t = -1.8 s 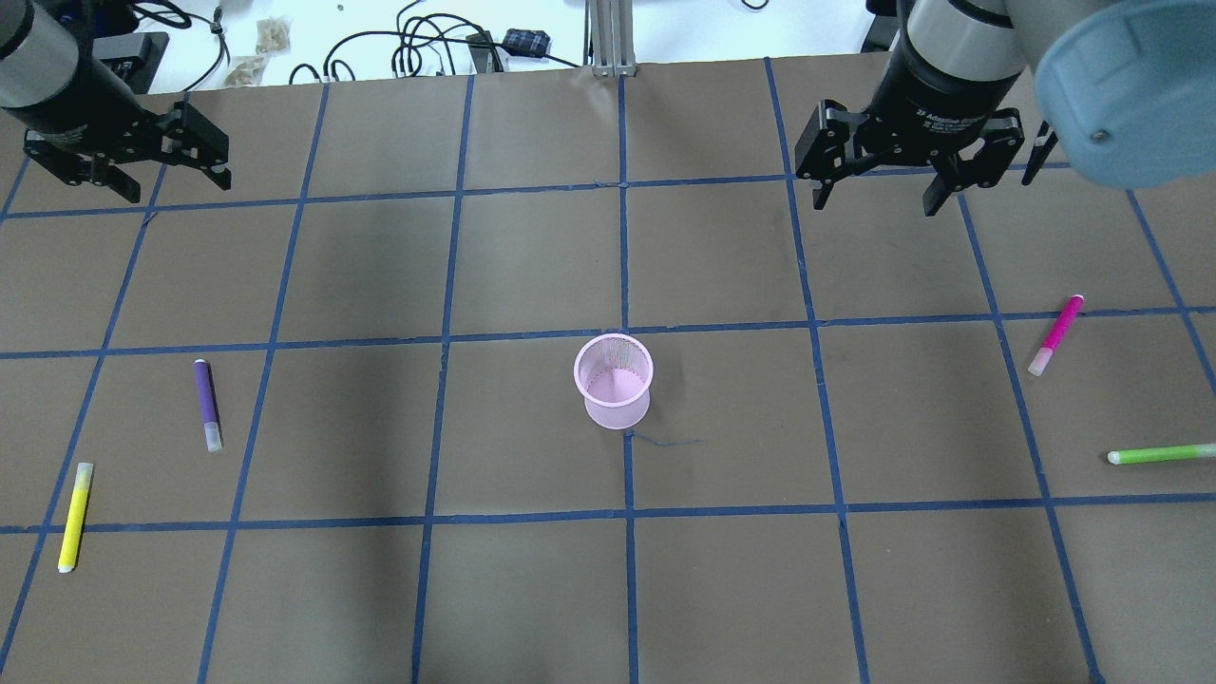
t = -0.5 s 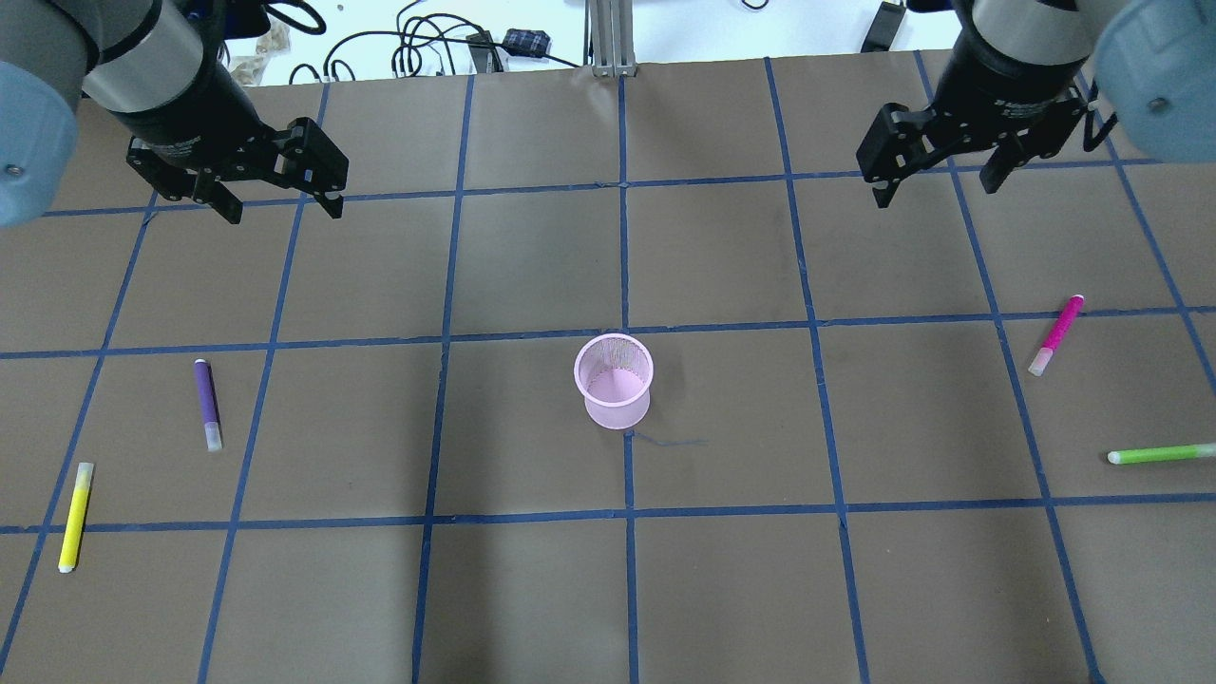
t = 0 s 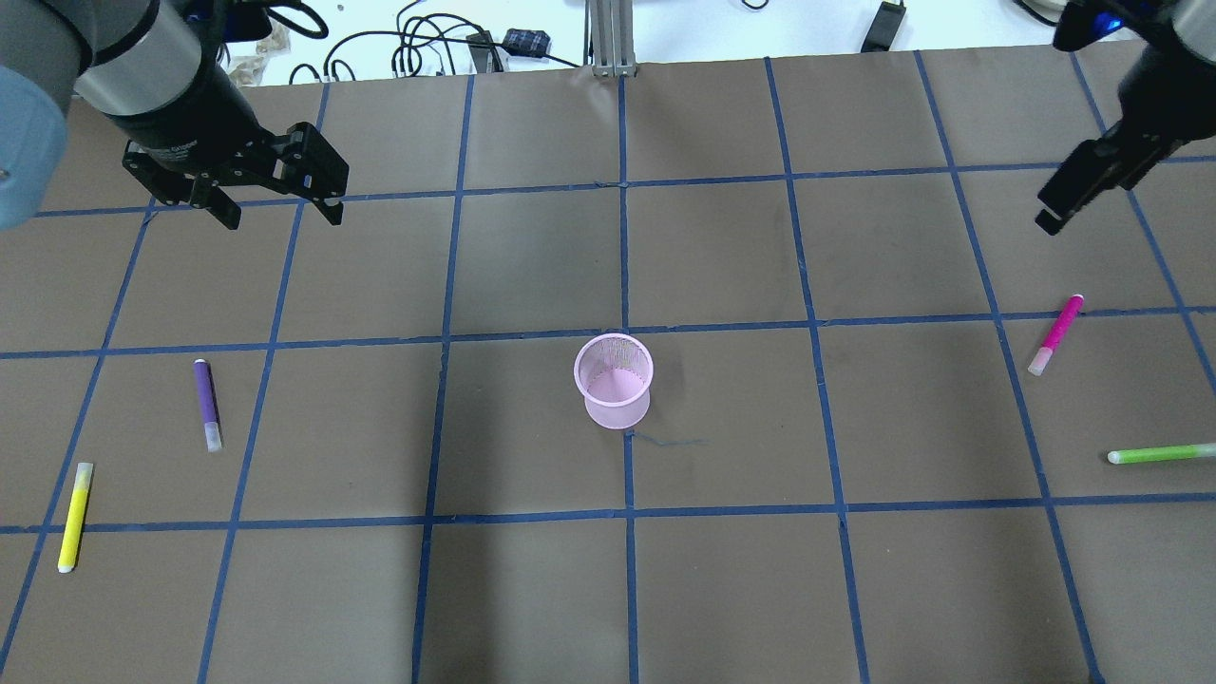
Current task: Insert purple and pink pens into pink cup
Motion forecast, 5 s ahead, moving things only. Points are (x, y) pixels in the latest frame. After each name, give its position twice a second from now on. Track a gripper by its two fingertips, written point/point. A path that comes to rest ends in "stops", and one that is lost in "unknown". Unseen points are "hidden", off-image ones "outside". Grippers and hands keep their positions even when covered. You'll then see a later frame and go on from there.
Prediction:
purple pen: (207, 405) (207, 405) (207, 405) (207, 405) (207, 405) (207, 405) (207, 405) (207, 405) (210, 400) (191, 374) (157, 339)
pink pen: (1056, 334) (1056, 334) (1056, 334) (1056, 334) (1056, 334) (1056, 334) (1055, 333) (1058, 330) (1055, 304) (1010, 277) (924, 268)
robot's left gripper: (241, 222)/(334, 217) (158, 236)/(251, 223) (118, 301)/(198, 275) (134, 359)/(205, 330) (155, 367)/(220, 339) (168, 371)/(229, 344) (180, 375)/(230, 353) (191, 377)/(226, 361) (206, 375)/(217, 370) (178, 346)/(190, 340) (140, 300)/(153, 295)
robot's right gripper: (1057, 233)/(1124, 191) (1125, 276)/(1128, 211) (1108, 291)/(1068, 231) (1093, 302)/(1036, 255) (1098, 320)/(1048, 280) (1095, 330)/(1048, 292) (1087, 331)/(1049, 302) (1078, 318)/(1067, 309) (1098, 294)/(1089, 283) (1057, 271)/(1050, 258) (973, 271)/(970, 257)

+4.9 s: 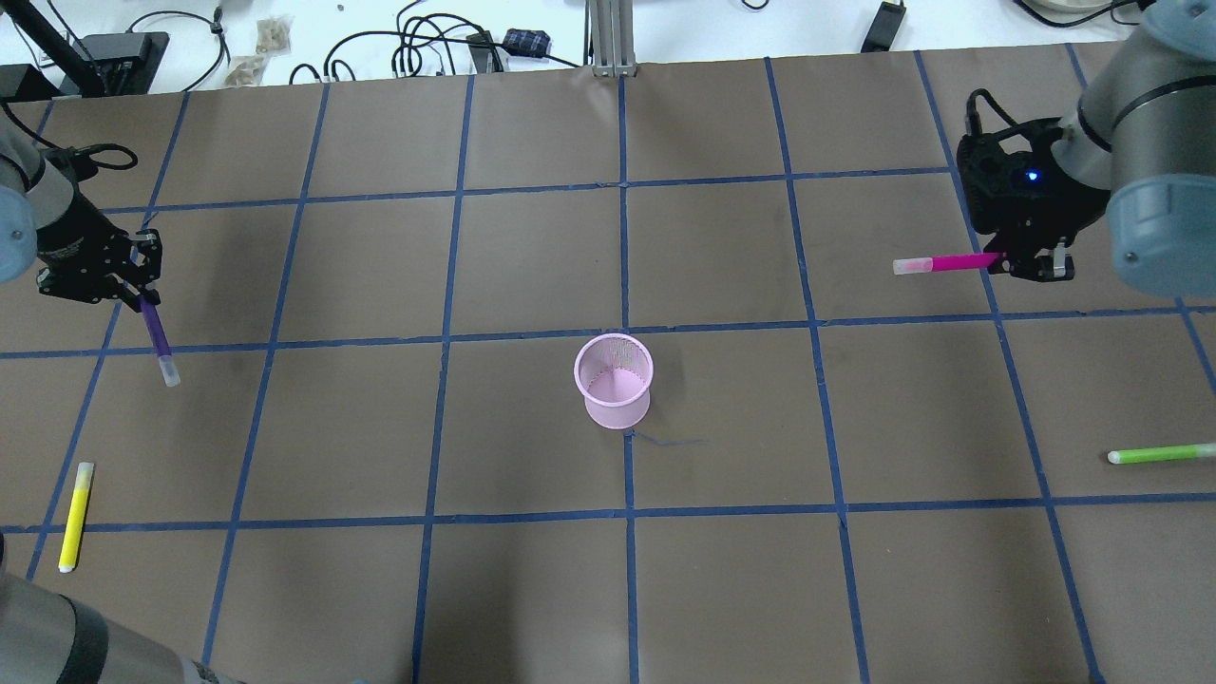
purple pen: (158, 340) (155, 335) (151, 329) (151, 326) (154, 325) (157, 325) (165, 313) (209, 276) (319, 257) (474, 274) (579, 304)
pink pen: (948, 262) (817, 292) (686, 321) hidden hidden hidden hidden (627, 376) stops
robot's left gripper: (143, 305)/(156, 300) (138, 293)/(151, 288) (140, 293)/(153, 288) (138, 288)/(152, 283) (142, 288)/(155, 283) (147, 290)/(160, 285) (144, 286)/(157, 282) (199, 232)/(212, 228) (352, 175)/(366, 171) (480, 205)/(494, 200) (551, 249)/(564, 243)
robot's right gripper: (991, 269)/(988, 255) (871, 289)/(871, 274) (764, 331)/(766, 316) (721, 349)/(723, 333) (692, 359)/(693, 345) (673, 362)/(674, 347) (667, 377)/(669, 322) (703, 325)/(713, 245) (800, 252)/(828, 172) (864, 220)/(918, 151) (854, 213)/(947, 176)

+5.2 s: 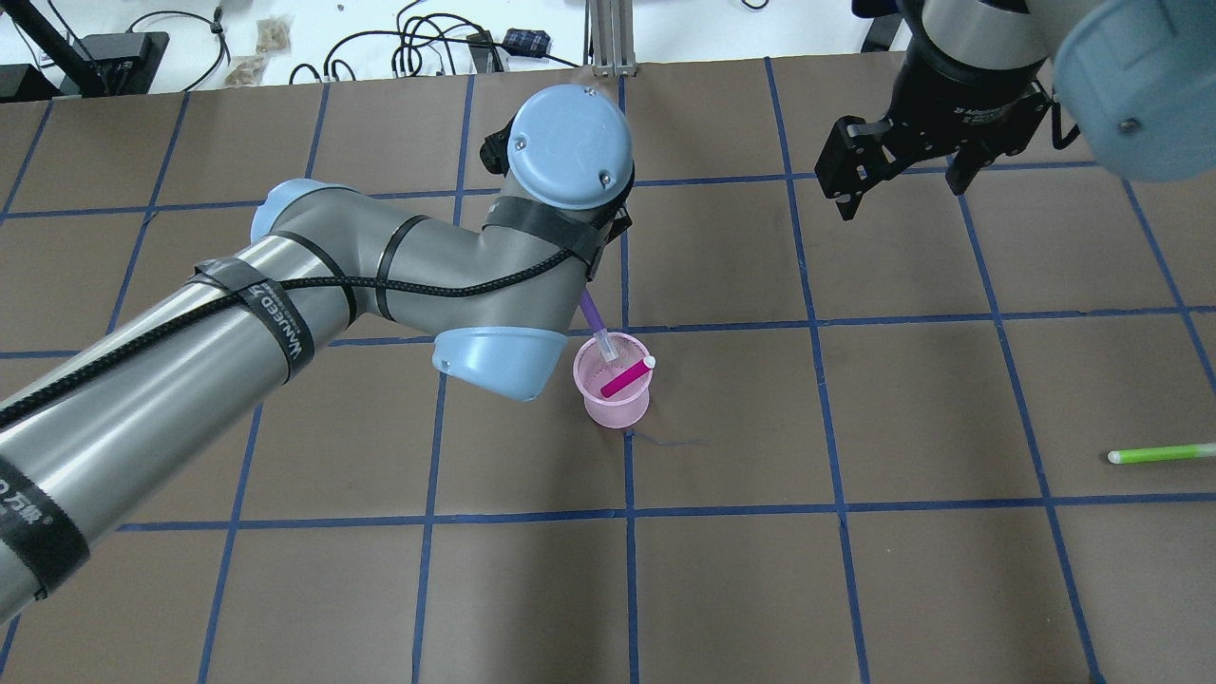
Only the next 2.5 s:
purple pen: (595, 321) (596, 342) (599, 351) (601, 359) stops
robot's left gripper: (559, 264)/(572, 258) (563, 289)/(575, 283) (565, 304)/(577, 298) (559, 315)/(594, 298) (533, 290)/(606, 263) (401, 214)/(484, 203)

